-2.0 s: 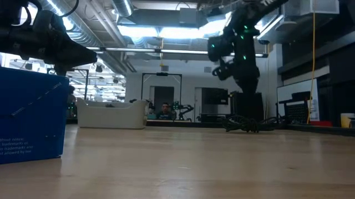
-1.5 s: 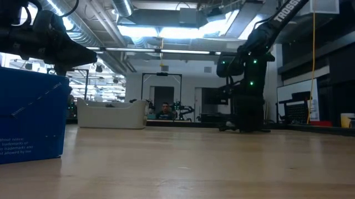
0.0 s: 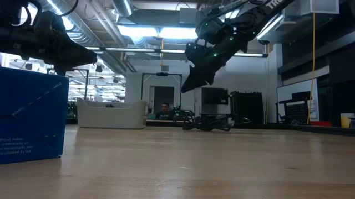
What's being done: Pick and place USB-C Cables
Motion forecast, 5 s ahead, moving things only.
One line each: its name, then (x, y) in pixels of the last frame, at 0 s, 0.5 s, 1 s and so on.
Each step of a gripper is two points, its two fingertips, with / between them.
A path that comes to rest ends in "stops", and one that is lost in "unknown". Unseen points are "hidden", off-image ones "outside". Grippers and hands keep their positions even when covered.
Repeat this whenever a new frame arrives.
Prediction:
bundled black USB-C cable: (206, 123) (206, 123) (206, 123) (206, 123) (206, 123) (206, 123) (206, 123) (197, 114) (181, 101) (163, 88) (137, 80)
right gripper: (182, 92)/(184, 93) (178, 87)/(180, 88) (189, 100)/(191, 101) (190, 104)/(194, 105) (188, 104)/(196, 104) (187, 115)/(196, 115) (197, 125)/(204, 125) (196, 119)/(201, 119) (186, 105)/(190, 105) (173, 92)/(175, 92) (145, 86)/(148, 87)

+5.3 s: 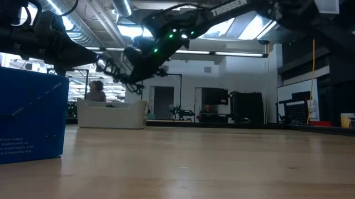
bundled black USB-C cable: (119, 74) (111, 102) stops
right gripper: (126, 82)/(129, 83) (125, 92)/(130, 93) (129, 74)/(136, 76) (149, 85)/(156, 86) (161, 91)/(167, 91) (191, 95)/(196, 95) (228, 91)/(231, 88) (258, 85)/(260, 78) (268, 81)/(271, 74) (271, 69)/(275, 64) (278, 50)/(282, 48)

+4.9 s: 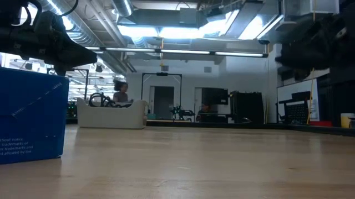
left gripper: (97, 59)/(96, 54) (97, 59)/(96, 54) (97, 57)/(96, 52) (97, 55)/(95, 50) (94, 53)/(93, 49) (92, 52)/(91, 48) (90, 50)/(89, 47) stops
right gripper: (275, 59)/(279, 56) (279, 44)/(283, 42) stops

